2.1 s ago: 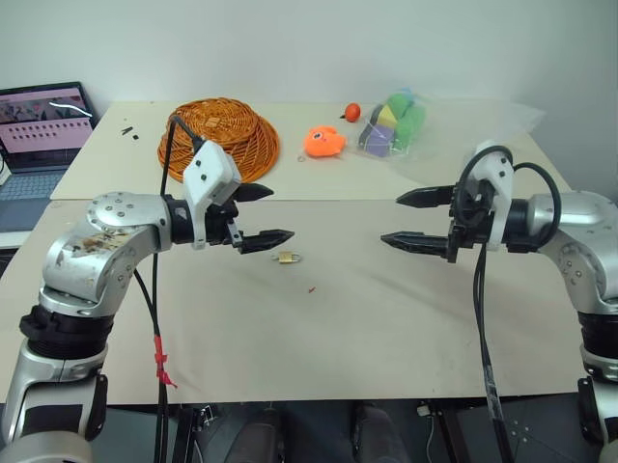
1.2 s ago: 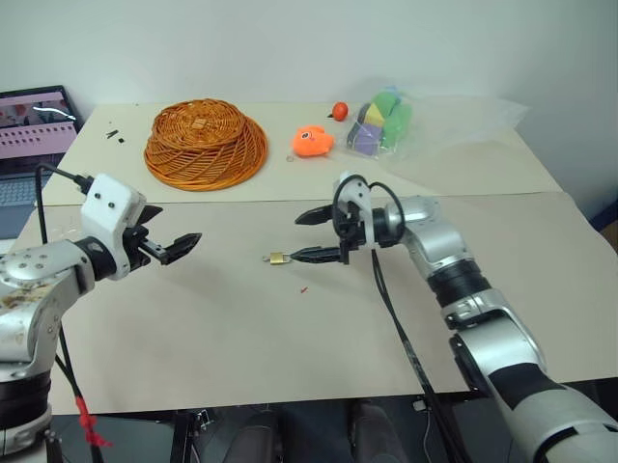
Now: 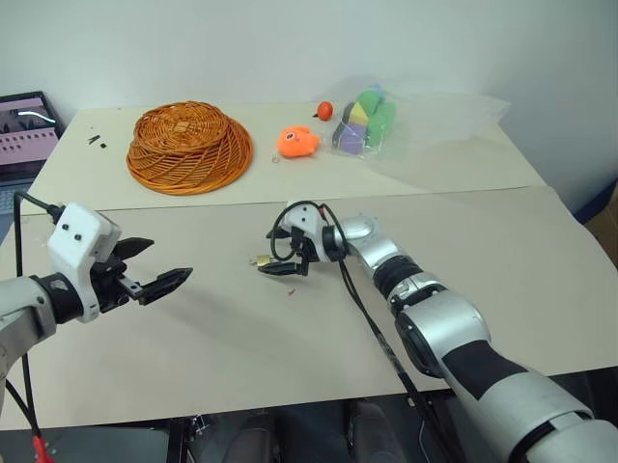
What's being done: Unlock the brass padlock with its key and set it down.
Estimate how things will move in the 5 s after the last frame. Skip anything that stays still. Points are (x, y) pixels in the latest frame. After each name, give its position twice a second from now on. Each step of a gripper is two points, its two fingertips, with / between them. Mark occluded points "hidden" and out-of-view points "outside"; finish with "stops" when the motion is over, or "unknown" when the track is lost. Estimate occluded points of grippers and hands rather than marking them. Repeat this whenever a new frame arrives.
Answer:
brass padlock: (267, 260) (265, 261) (264, 261) (278, 266) (315, 276) (320, 282) (317, 283) (317, 283) (320, 283) (322, 282) (325, 281)
small silver key: (253, 261) (252, 261) (251, 260) (265, 264) (300, 276) (306, 283) (303, 284) (304, 283) (306, 283) (308, 283) (312, 281)
left gripper: (154, 242)/(193, 269) (157, 246)/(194, 273) (156, 247)/(193, 275) (164, 241)/(199, 271) (187, 230)/(217, 259) (201, 228)/(228, 258) stops
right gripper: (266, 236)/(258, 269) (265, 246)/(259, 271) (263, 252)/(259, 268) (276, 259)/(274, 272) (312, 268)/(311, 283) (318, 274)/(316, 291) (315, 269)/(314, 294) (309, 272)/(309, 297) (304, 274)/(304, 299) (310, 268)/(310, 292) (314, 268)/(314, 288)

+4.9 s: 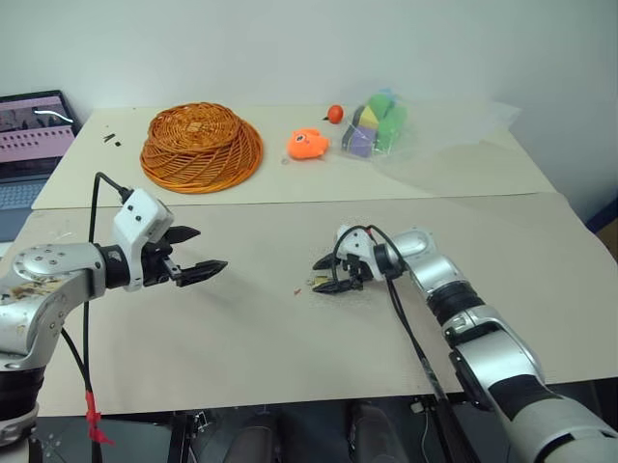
brass padlock: (323, 282) (332, 276) (331, 260) (336, 253) (339, 249) (338, 243) (337, 236) (336, 232) (335, 228) stops
small silver key: (310, 283) (320, 276) (317, 260) (320, 253) (323, 249) (321, 243) (319, 237) (319, 233) (318, 229) stops
left gripper: (201, 232)/(228, 262) (210, 229)/(236, 259) (265, 234)/(291, 254) (282, 245)/(296, 250) (291, 244)/(300, 246) (304, 235)/(309, 237) (310, 226)/(315, 228) (315, 225)/(320, 227) (320, 224)/(324, 226) (320, 221)/(323, 222) (318, 222)/(320, 223)
right gripper: (312, 268)/(312, 289) (322, 267)/(322, 283) (320, 253)/(321, 269) (322, 245)/(323, 263) (325, 242)/(326, 259) (324, 235)/(325, 254) (323, 228)/(323, 247) (322, 223)/(322, 243) (321, 219)/(321, 238) stops

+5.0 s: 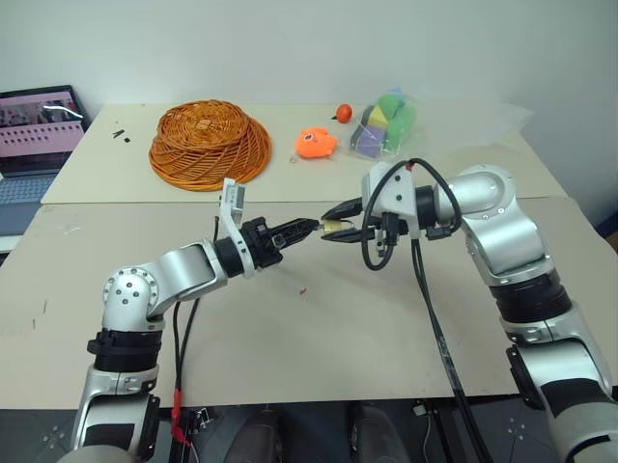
left gripper: (318, 222)/(320, 223) (317, 223)/(318, 225) (315, 225)/(316, 227) (316, 226)/(317, 228) (316, 226)/(317, 228) (313, 232)/(315, 234) (320, 245)/(324, 245) (317, 227)/(322, 228) (328, 220)/(334, 221) (337, 216)/(342, 216) (338, 216)/(341, 215)

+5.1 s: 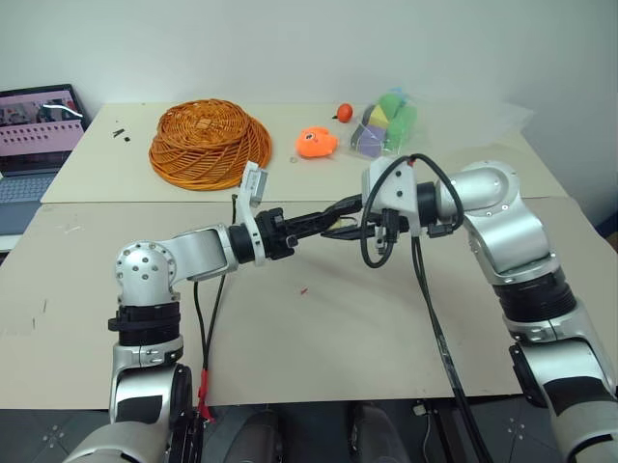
brass padlock: (337, 223) (336, 223) (333, 225) (323, 225) (323, 228) (325, 227) (325, 226) (319, 232) (303, 251) (287, 270) (296, 286)
left gripper: (338, 216)/(341, 215) (336, 216)/(338, 214) (332, 218)/(334, 217) (321, 218)/(323, 217) (321, 221)/(323, 220) (324, 220)/(326, 219) (324, 220)/(326, 219) (317, 227)/(319, 227) (302, 246)/(304, 245) (287, 265)/(289, 264) (296, 282)/(297, 281)
right gripper: (322, 214)/(321, 234) (321, 211)/(320, 235) (327, 213)/(326, 244) (350, 222)/(348, 259) (351, 236)/(350, 238) (344, 230)/(343, 232) (342, 223)/(341, 225) (345, 220)/(344, 222) (352, 225)/(351, 227) (359, 230)/(358, 232) (357, 233)/(357, 254)

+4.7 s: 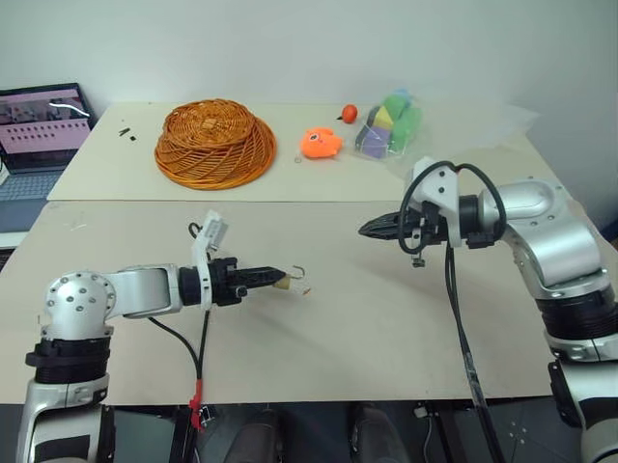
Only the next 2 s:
brass padlock: (286, 279) (303, 290) (313, 297) stops
left gripper: (285, 275)/(287, 274) (303, 286)/(304, 285) (313, 291)/(314, 291) (302, 285)/(306, 283) (262, 274)/(274, 293)
right gripper: (359, 231)/(358, 232) (356, 235)/(356, 268) (356, 239)/(358, 287) (357, 239)/(360, 289) (364, 242)/(368, 291)

